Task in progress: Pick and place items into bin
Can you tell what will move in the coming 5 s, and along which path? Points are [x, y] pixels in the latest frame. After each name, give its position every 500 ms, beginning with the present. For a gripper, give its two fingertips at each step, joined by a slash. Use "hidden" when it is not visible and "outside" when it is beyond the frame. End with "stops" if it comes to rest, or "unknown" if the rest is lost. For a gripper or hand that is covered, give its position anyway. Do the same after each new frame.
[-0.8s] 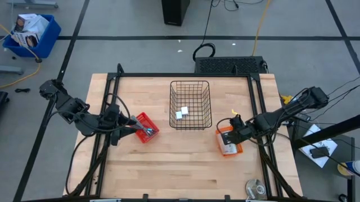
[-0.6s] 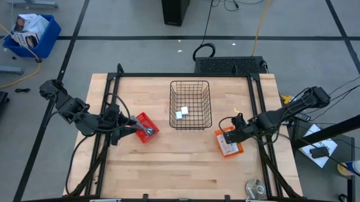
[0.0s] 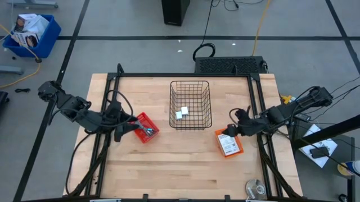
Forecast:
robot's left gripper: [139, 119]/[141, 125] [141, 117]/[143, 124] [147, 124]/[146, 131] [138, 109]/[137, 117] [134, 107]/[134, 114] [138, 112]/[138, 118] stops
robot's right gripper: [223, 133]/[231, 132] [218, 126]/[223, 122] [220, 122]/[221, 113] [232, 117]/[231, 109] [233, 114]/[234, 105] [227, 120]/[229, 109] stops

